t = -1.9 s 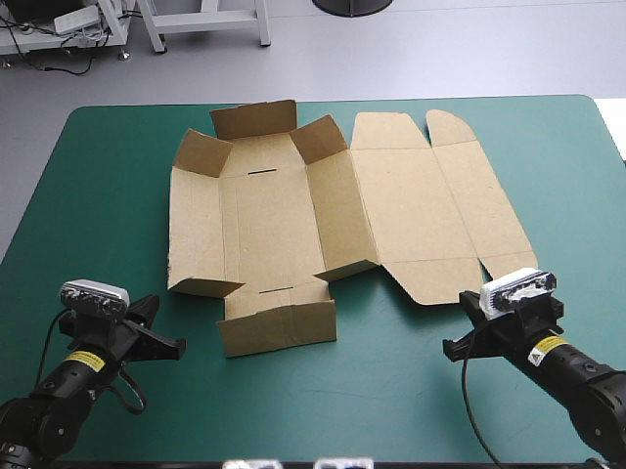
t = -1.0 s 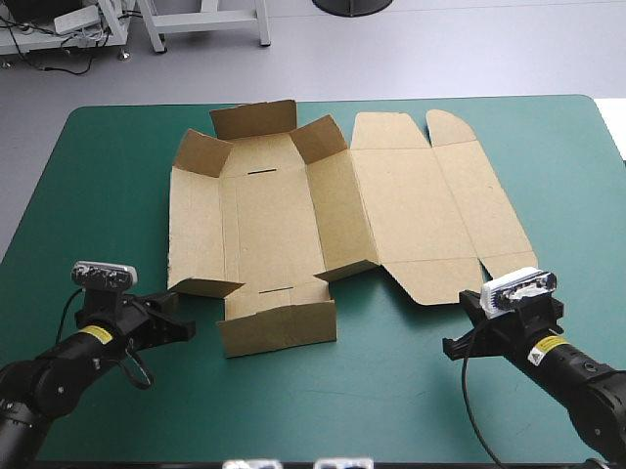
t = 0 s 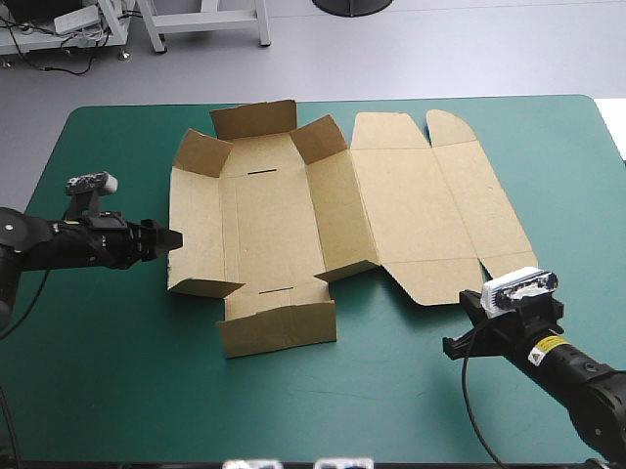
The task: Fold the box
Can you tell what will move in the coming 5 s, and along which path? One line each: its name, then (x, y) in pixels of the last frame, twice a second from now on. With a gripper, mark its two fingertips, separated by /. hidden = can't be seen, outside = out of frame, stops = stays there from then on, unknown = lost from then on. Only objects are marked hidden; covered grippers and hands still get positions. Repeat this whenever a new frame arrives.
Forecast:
brown cardboard box: (340, 222) (340, 222) (340, 222) (340, 222) (342, 222) (334, 219) (333, 245) (333, 290) (338, 305) (318, 308) (327, 313)
left gripper: (152, 222)/(156, 242) (169, 241)/(158, 251) (184, 255)/(165, 261) (197, 258)/(181, 263) (200, 259)/(192, 263) (184, 247)/(181, 251) (182, 247)/(178, 250) (186, 247)/(182, 247) (206, 236)/(203, 233) (221, 203)/(220, 200) (247, 202)/(246, 198)
right gripper: (461, 294)/(468, 290) (459, 295)/(466, 291) (457, 297)/(464, 293) (456, 300)/(463, 297) (455, 303)/(462, 299) (455, 308)/(462, 304) (455, 312)/(462, 308) (454, 314)/(461, 310) (453, 315)/(460, 312) (448, 290)/(454, 287) (438, 273)/(443, 269)

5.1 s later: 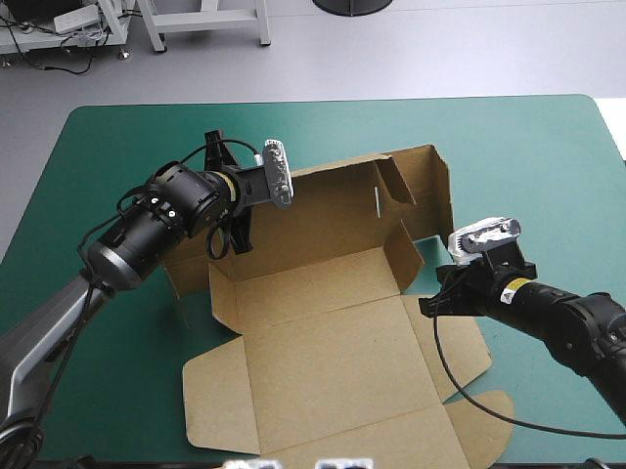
left gripper: (250, 202)/(249, 198) (248, 207)/(247, 203) (246, 211)/(245, 207) (246, 216)/(245, 212) (249, 222)/(248, 217) stops
right gripper: (436, 271)/(442, 267) (427, 262)/(432, 258) (417, 254)/(421, 250) (408, 248)/(412, 244) (399, 236)/(403, 231) (380, 182)/(384, 177) (378, 165)/(383, 162) (393, 205)/(398, 202) (419, 253)/(424, 248) (432, 264)/(437, 260) (419, 214)/(424, 210)

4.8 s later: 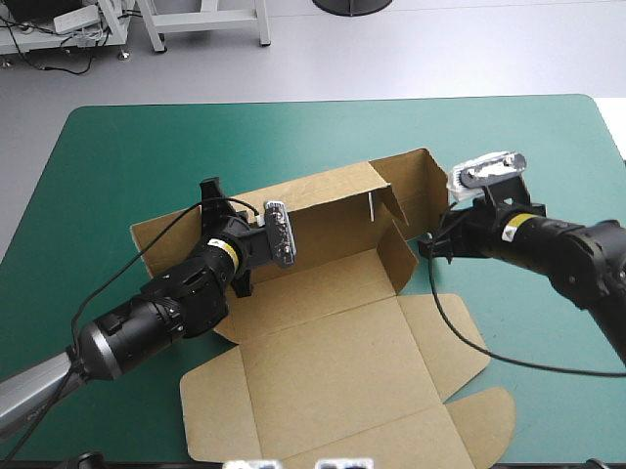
right gripper: (428, 242)/(433, 237) (397, 151)/(401, 147) (392, 128)/(397, 124) (390, 132)/(395, 128) (392, 154)/(397, 151) (397, 172)/(402, 168) (400, 188)/(404, 184) (401, 208)/(403, 197) (401, 222)/(401, 206) (404, 226)/(401, 214) (400, 229)/(410, 220)

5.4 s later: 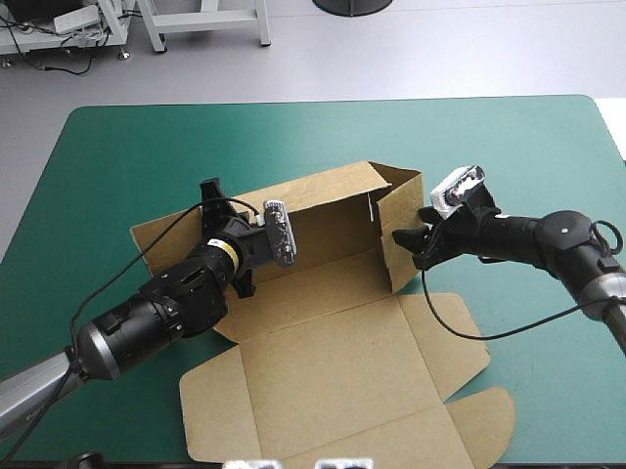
right gripper: (393, 234)/(419, 211) (384, 244)/(408, 218) (375, 262)/(398, 238) (403, 221)/(421, 199) (407, 161)/(425, 144) (381, 147)/(410, 137) (382, 177)/(408, 166) (395, 206)/(405, 188) (401, 217)/(402, 195) (401, 208)/(402, 198) (394, 218)/(406, 209)

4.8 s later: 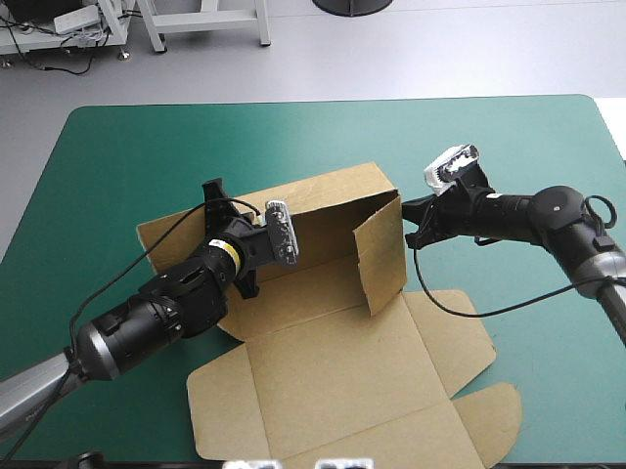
left gripper: (252, 227)/(251, 222) (252, 227)/(251, 222) (252, 227)/(251, 222) (252, 227)/(251, 222) (252, 227)/(251, 222) (255, 234)/(252, 223) (263, 258)/(253, 225) (269, 279)/(252, 230) (279, 306)/(252, 244) (187, 249)/(167, 189) (38, 140)/(36, 97)
right gripper: (400, 207)/(407, 206) (384, 235)/(406, 212) (373, 240)/(403, 212) (369, 241)/(394, 213) (365, 243)/(385, 213) (362, 242)/(378, 214) (361, 239)/(378, 215) (361, 236)/(378, 215) (366, 234)/(383, 217) (372, 233)/(388, 220) (378, 234)/(392, 220)

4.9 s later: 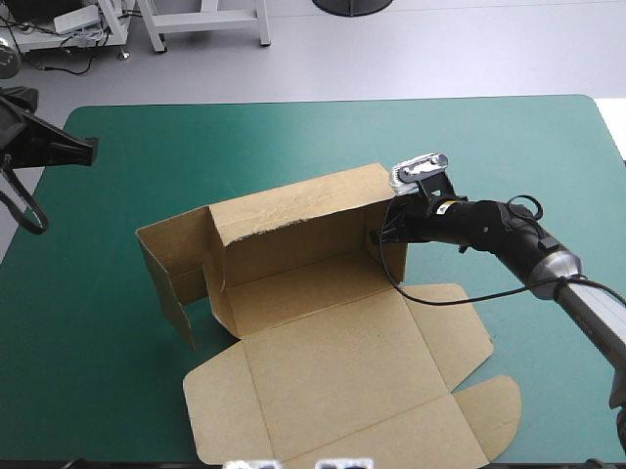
brown cardboard box: (329, 320) (346, 321) (364, 322) (381, 322) (377, 313) (368, 307) (367, 306) (369, 300) (405, 206) (387, 178) (396, 182)
left gripper: (35, 137)/(34, 93) (50, 154)/(46, 120) (66, 171)/(57, 146) (80, 188)/(68, 172) (84, 186)/(72, 171) (86, 186)/(74, 172) (87, 187)/(75, 172) (89, 188)/(77, 173) (127, 186)/(120, 176) (201, 168)/(199, 162) (226, 153)/(224, 146)
right gripper: (376, 234)/(390, 221) (389, 229)/(402, 218) (403, 224)/(415, 216) (415, 218)/(426, 213) (401, 201)/(416, 196) (395, 175)/(413, 177) (398, 190)/(411, 191) (407, 206)/(413, 203) (467, 116)/(473, 114) (495, 84)/(500, 87) (493, 95)/(498, 97)

